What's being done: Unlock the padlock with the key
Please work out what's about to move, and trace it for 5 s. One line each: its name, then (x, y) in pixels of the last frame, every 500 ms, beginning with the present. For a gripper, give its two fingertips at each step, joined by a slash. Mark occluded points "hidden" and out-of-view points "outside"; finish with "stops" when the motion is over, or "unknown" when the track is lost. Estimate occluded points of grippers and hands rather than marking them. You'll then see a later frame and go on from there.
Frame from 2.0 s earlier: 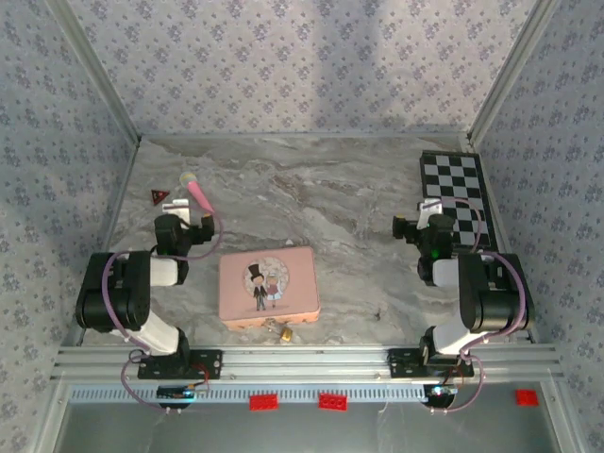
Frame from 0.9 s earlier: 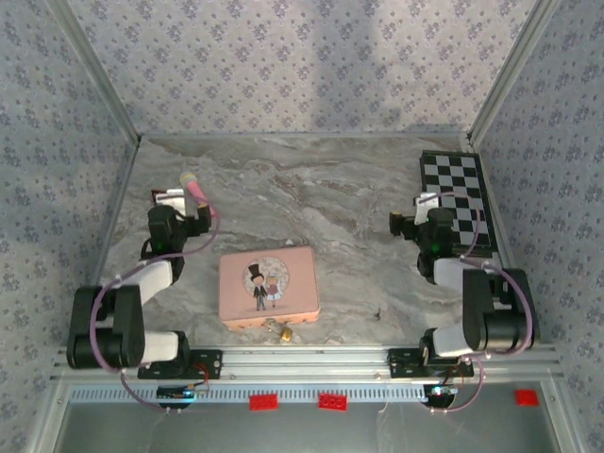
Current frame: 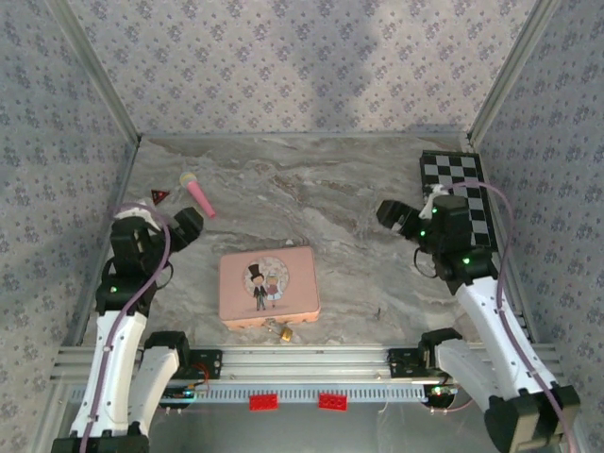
robot's left gripper: (168, 231)/(195, 213) (224, 260)/(253, 255) (230, 255)/(260, 253) (229, 256)/(259, 254) (228, 255)/(258, 253) (228, 255)/(258, 253) (228, 255)/(259, 254) (230, 255)/(260, 254) (229, 254)/(260, 253) (252, 230)/(281, 239) (294, 212)/(312, 234)
robot's right gripper: (383, 206)/(411, 219) (358, 276)/(389, 283) (375, 313)/(397, 323) (371, 314)/(385, 322) (372, 315)/(380, 320) (370, 314)/(379, 318) (372, 315)/(379, 318) (374, 314)/(378, 316) (373, 304)/(374, 304) (361, 243)/(362, 244) (337, 204)/(337, 204)

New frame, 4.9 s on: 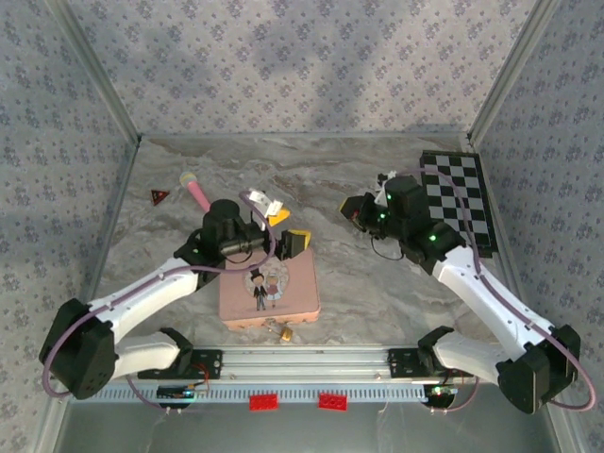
small metal key: hidden hidden (315, 208) (315, 209) (316, 210) (317, 210) (317, 210) (318, 210) (317, 210) (311, 217) (301, 241)
robot's left gripper: (290, 214)/(309, 234) (306, 206)/(320, 230) (314, 204)/(324, 222) (317, 208)/(323, 219) (318, 210)/(321, 216) (318, 215)/(320, 217) (318, 215)/(319, 218) (318, 216)/(318, 216) (313, 215)/(313, 215) (303, 219)/(303, 219) (295, 249)/(295, 249)
robot's right gripper: (341, 207)/(341, 207) (327, 203)/(327, 203) (319, 209)/(319, 209) (318, 209)/(318, 210) (319, 211)/(319, 211) (319, 209)/(319, 209) (318, 211)/(319, 211) (318, 211)/(318, 211) (327, 214)/(335, 218) (325, 240)/(337, 228) (307, 254)/(311, 239)

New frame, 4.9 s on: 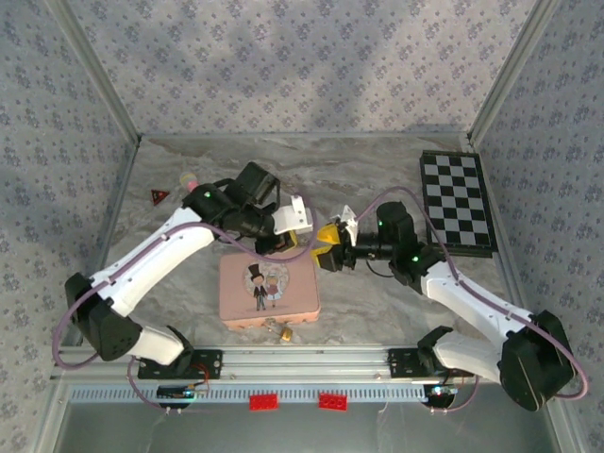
small metal key: (300, 240) (303, 247) (302, 246) (302, 246) (303, 246) (304, 246) (306, 246) (308, 245) (320, 241) (325, 242) (327, 242)
robot's left gripper: (294, 243)/(294, 243) (295, 252)/(295, 252) (294, 251)/(294, 251) (295, 251)/(295, 252) (295, 251)/(295, 252) (295, 251)/(295, 252) (295, 251)/(295, 252) (294, 241)/(295, 248) (248, 214)/(269, 229) (199, 282)/(235, 278) (201, 322)/(237, 321)
robot's right gripper: (310, 253)/(315, 238) (304, 256)/(306, 246) (305, 255)/(306, 249) (304, 257)/(305, 250) (303, 254)/(304, 249) (304, 252)/(305, 248) (306, 251)/(306, 250) (310, 247)/(310, 247) (327, 241)/(327, 240) (329, 244)/(329, 244) (329, 246)/(329, 246)

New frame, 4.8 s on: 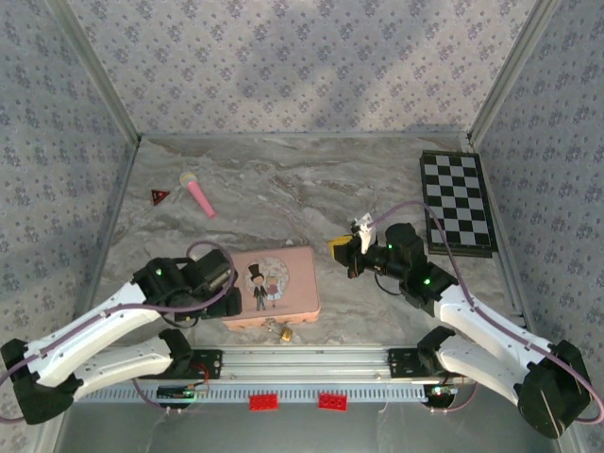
pink tin box: (269, 287) (269, 278) (270, 269) (269, 257) (270, 231) (281, 205) (280, 202) stops
brass padlock: (284, 333) (283, 326) (283, 318) (281, 307) (280, 278) (288, 249) hidden hidden hidden hidden hidden
robot's left gripper: (197, 310)/(233, 305) (203, 329)/(240, 328) (215, 322)/(252, 321) (228, 293)/(260, 294) (230, 263)/(257, 268) (227, 219)/(255, 225) (234, 234)/(262, 234) (267, 244)/(287, 241) (273, 245)/(290, 242) (279, 241)/(291, 238) (281, 240)/(291, 237)

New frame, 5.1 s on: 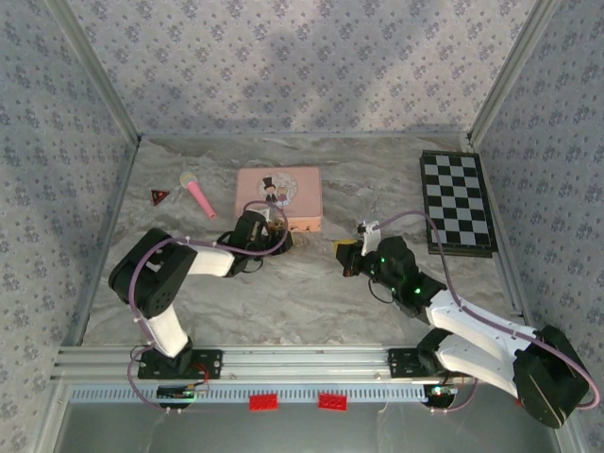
small metal key: (331, 242) (332, 242) (332, 243) (328, 249) (325, 254) (318, 256) (311, 251) (307, 251) (304, 249) stops
robot's left gripper: (281, 240)/(291, 238) (283, 242)/(290, 240) (284, 241)/(288, 241) (283, 245)/(286, 245) (287, 244)/(288, 243) (289, 240)/(291, 239) stops
robot's right gripper: (336, 244)/(336, 244) (336, 244)/(336, 244) (336, 244)/(336, 244) (335, 252)/(335, 252) (329, 260)/(329, 261) (321, 261)/(321, 261) (314, 253)/(314, 253) (310, 254)/(310, 254) (307, 254)/(307, 254) stops

